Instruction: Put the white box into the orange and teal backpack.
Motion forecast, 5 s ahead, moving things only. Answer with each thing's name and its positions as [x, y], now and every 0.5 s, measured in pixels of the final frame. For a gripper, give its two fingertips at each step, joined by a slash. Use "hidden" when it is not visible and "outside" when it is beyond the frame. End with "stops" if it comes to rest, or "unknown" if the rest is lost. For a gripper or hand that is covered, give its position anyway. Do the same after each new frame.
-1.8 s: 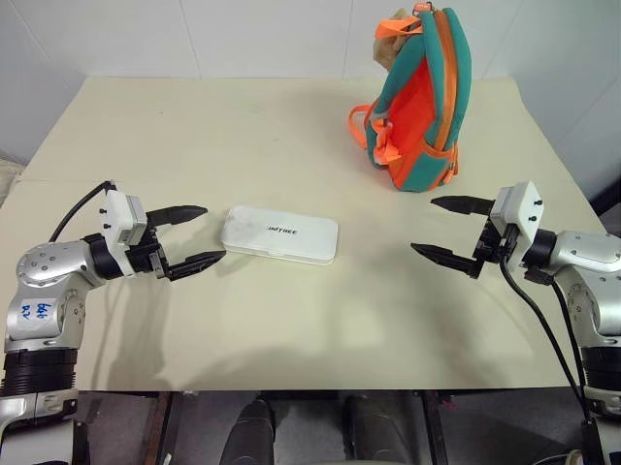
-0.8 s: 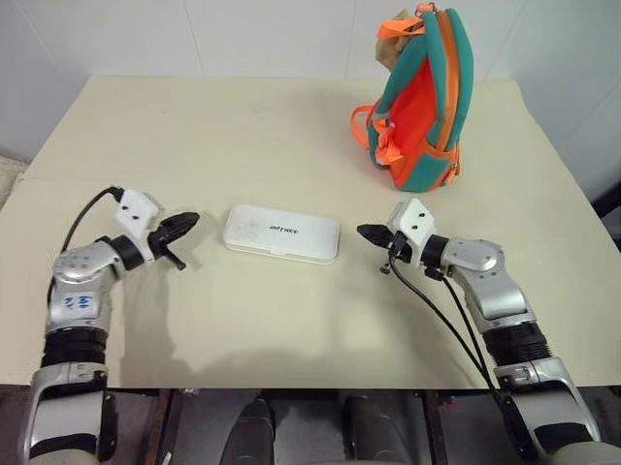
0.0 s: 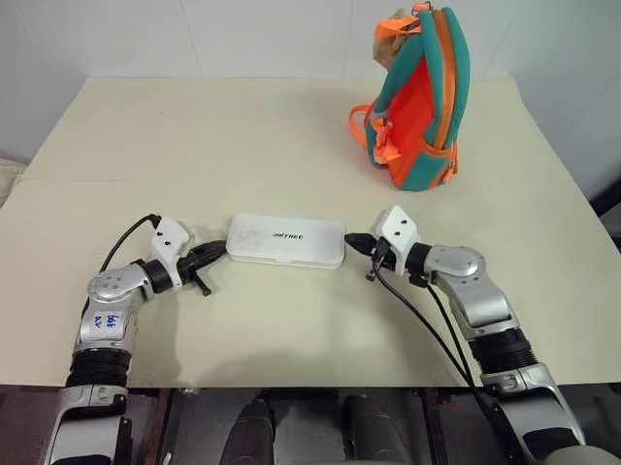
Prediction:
white box: [286, 240] [307, 256] [307, 269] [305, 274] [305, 274] [305, 274] [308, 274] [303, 272] [297, 272] [296, 268] [274, 256]
left gripper: [228, 242]/[229, 247] [247, 263]/[248, 267] [239, 262]/[246, 276] [229, 250]/[242, 271] [236, 256]/[248, 266] [248, 269]/[259, 270] [257, 275]/[269, 275] [266, 276]/[280, 276] [273, 277]/[285, 276] [268, 268]/[278, 267] [242, 257]/[251, 255]
right gripper: [344, 235]/[344, 239] [365, 248]/[365, 251] [376, 249]/[368, 266] [385, 243]/[371, 270] [384, 255]/[367, 281] [377, 264]/[358, 289] [372, 267]/[353, 291] [365, 268]/[346, 294] [359, 268]/[344, 295] [360, 269]/[346, 298] [419, 205]/[392, 232]

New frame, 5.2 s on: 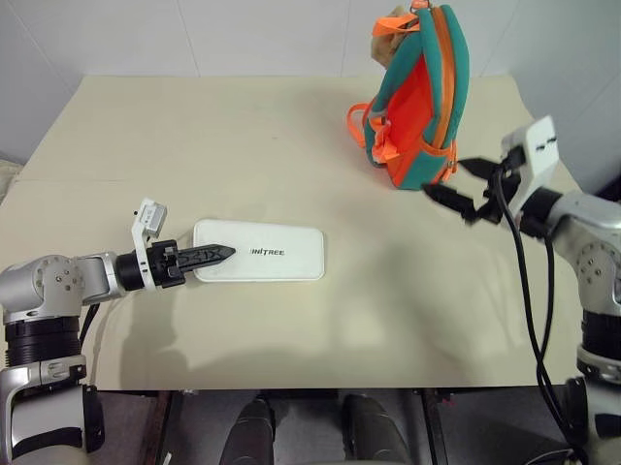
white box: [259, 251] [262, 253] [263, 254] [261, 255] [262, 253] [267, 252] [279, 249] [285, 250] [290, 246] [287, 249] [273, 254]
orange and teal backpack: [420, 105] [427, 100] [423, 96] [421, 96] [420, 97] [425, 100] [505, 146] [534, 171] [532, 174] [531, 169] [528, 163]
tan plush zipper charm: [392, 43] [391, 41] [382, 40] [379, 40] [377, 41] [379, 46] [448, 88] [477, 111] [476, 114] [476, 108] [475, 99]
left gripper: [228, 253]/[236, 251] [232, 255]/[239, 253] [234, 256]/[241, 254] [232, 258]/[240, 256] [233, 257]/[241, 255] [238, 254]/[246, 252] [249, 251]/[257, 249] [254, 251]/[262, 250] [260, 249]/[268, 247] [257, 252]/[265, 250] [244, 259]/[251, 257]
right gripper: [457, 162]/[421, 187] [452, 138]/[421, 160] [448, 116]/[418, 137] [463, 110]/[432, 127] [456, 114]/[429, 129] [464, 120]/[444, 131] [551, 175]/[529, 184] [573, 213]/[546, 225] [580, 242]/[534, 266] [518, 195]/[473, 218] [494, 160]/[452, 177]

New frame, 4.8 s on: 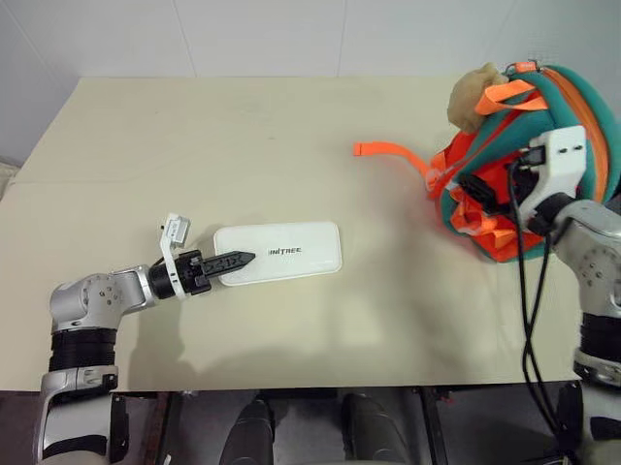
white box: [278, 253] [266, 256] [266, 254] [251, 252] [214, 245] [216, 213] [263, 170] [305, 165] [347, 190] hidden hidden
orange and teal backpack: [529, 163] [527, 163] [512, 159] [461, 163] [421, 199] [418, 220] stops
tan plush zipper charm: [475, 99] [475, 99] [467, 93] [399, 117] [355, 182] [367, 218] [381, 227] [386, 231] [380, 226] [374, 220] [366, 218]
left gripper: [248, 257]/[256, 255] [237, 262]/[244, 260] [237, 260]/[245, 257] [222, 259]/[230, 256] [187, 256]/[194, 252] [184, 232]/[190, 227] [220, 196]/[226, 189] [264, 181]/[270, 182] [324, 179]/[328, 196] [368, 179]/[369, 201] [331, 158]/[327, 201]
right gripper: [501, 160]/[458, 178] [484, 160]/[442, 175] [459, 150]/[433, 155] [400, 183]/[387, 180] [388, 257]/[381, 256] [408, 286]/[402, 287] [415, 286]/[409, 287] [413, 286]/[407, 287] [404, 282]/[398, 283] [395, 281]/[389, 282] [392, 279]/[386, 280]

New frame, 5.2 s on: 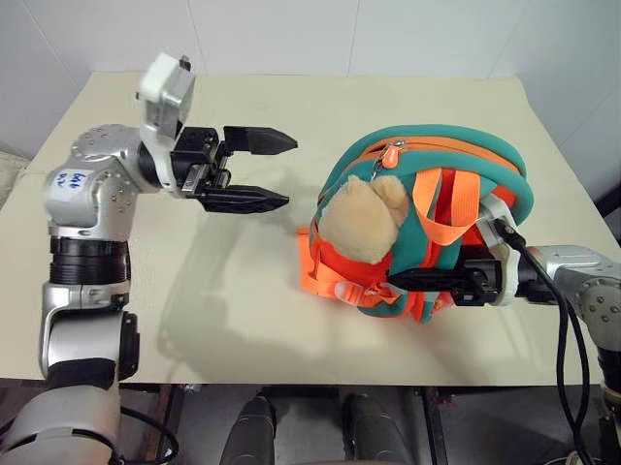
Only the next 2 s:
orange and teal backpack: [419, 219] [414, 215] [412, 216] [409, 209] [406, 201]
tan plush zipper charm: [362, 218] [358, 216] [349, 207] [321, 233] [293, 260]
left gripper: [298, 144]/[290, 201] [356, 178]/[346, 248] [342, 186]/[342, 213] [315, 217]/[315, 237] [288, 247]/[289, 261]
right gripper: [393, 278]/[387, 279] [387, 274]/[381, 275] [384, 275]/[378, 275] [379, 264]/[374, 262] [375, 252]/[369, 249]

